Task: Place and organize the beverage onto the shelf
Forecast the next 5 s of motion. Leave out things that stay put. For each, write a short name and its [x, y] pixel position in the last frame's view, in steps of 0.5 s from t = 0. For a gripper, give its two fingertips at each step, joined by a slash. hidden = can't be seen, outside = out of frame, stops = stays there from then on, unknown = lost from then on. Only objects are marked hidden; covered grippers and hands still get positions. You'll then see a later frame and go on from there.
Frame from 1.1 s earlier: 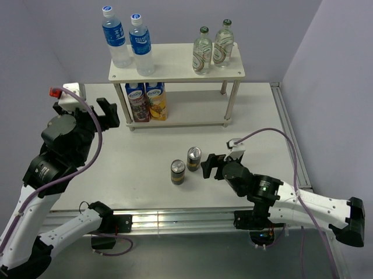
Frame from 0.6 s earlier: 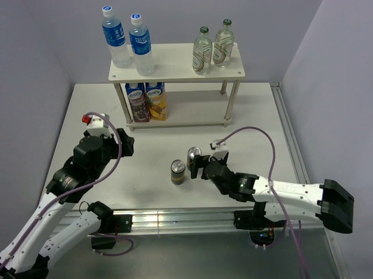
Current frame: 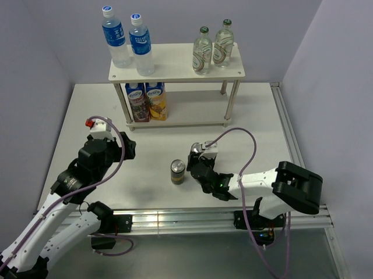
black and yellow can: [195, 155] [204, 138] [214, 111] [214, 105] stops
black and yellow can: [178, 172] [178, 172] [178, 172] [178, 172] [178, 172] [178, 172] [178, 172] [178, 172] [179, 165] [184, 141] [193, 109]
robot's left gripper: [115, 143]/[134, 141] [115, 143]/[135, 141] [115, 143]/[134, 141] [116, 143]/[135, 141] [115, 143]/[134, 141] [118, 144]/[137, 142] [144, 168]/[162, 170] [168, 182]/[186, 188] [172, 164]/[187, 166] [180, 138]/[193, 141] [190, 106]/[202, 107]
robot's right gripper: [190, 155]/[203, 155] [199, 136]/[212, 138] [207, 106]/[219, 109] [209, 101]/[221, 104] [206, 101]/[225, 105] [210, 111]/[230, 116] [222, 133]/[242, 137] [227, 138]/[247, 142] stops

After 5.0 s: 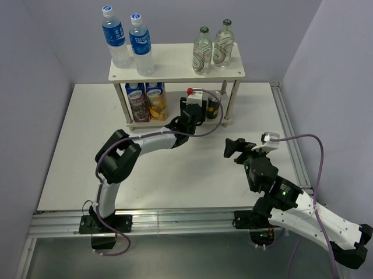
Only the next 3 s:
robot's left gripper: [190, 105]/[202, 107] [190, 102]/[201, 103] [184, 107]/[202, 109] [182, 121]/[202, 124] [150, 132]/[175, 136] [114, 136]/[139, 139] [113, 135]/[138, 138]
robot's right gripper: [227, 138]/[247, 142] [226, 139]/[246, 142] [226, 139]/[246, 142] [227, 138]/[247, 142] [232, 129]/[251, 132] [242, 125]/[263, 126] [243, 124]/[265, 126]

